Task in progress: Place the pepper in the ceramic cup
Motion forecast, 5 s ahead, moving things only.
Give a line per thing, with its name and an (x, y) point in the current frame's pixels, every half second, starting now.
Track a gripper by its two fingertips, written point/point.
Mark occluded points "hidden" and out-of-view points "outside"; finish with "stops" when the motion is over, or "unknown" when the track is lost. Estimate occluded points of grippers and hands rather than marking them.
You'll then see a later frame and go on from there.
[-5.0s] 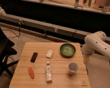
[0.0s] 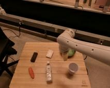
robot's right gripper: (65, 60)/(61, 49) (63, 61)/(58, 49) (62, 60)/(53, 51) (54, 61)/(43, 55) (50, 63)/(37, 59) (46, 66)/(33, 61) (45, 65)/(32, 62) (44, 66)/(31, 63) (43, 67)/(30, 64) (42, 67)/(29, 65) (42, 68)/(29, 66)

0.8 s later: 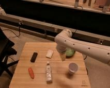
robot's right gripper: (63, 60)/(57, 50) (56, 60)/(46, 53) (52, 62)/(40, 57) (47, 65)/(33, 61) (46, 65)/(33, 61) (44, 66)/(31, 63) (43, 67)/(30, 64) (42, 67)/(29, 65) (42, 68)/(29, 66) (42, 68)/(29, 67) (42, 68)/(29, 68)

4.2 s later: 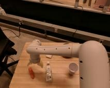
robot's right gripper: (42, 68)/(29, 66) (42, 68)/(29, 67) (42, 68)/(29, 68) (41, 69)/(29, 69) (41, 69)/(29, 70) (41, 69)/(29, 70) (41, 69)/(29, 70) (41, 70)/(29, 70) (41, 70)/(29, 70) (39, 71)/(27, 72) (35, 73)/(28, 74)

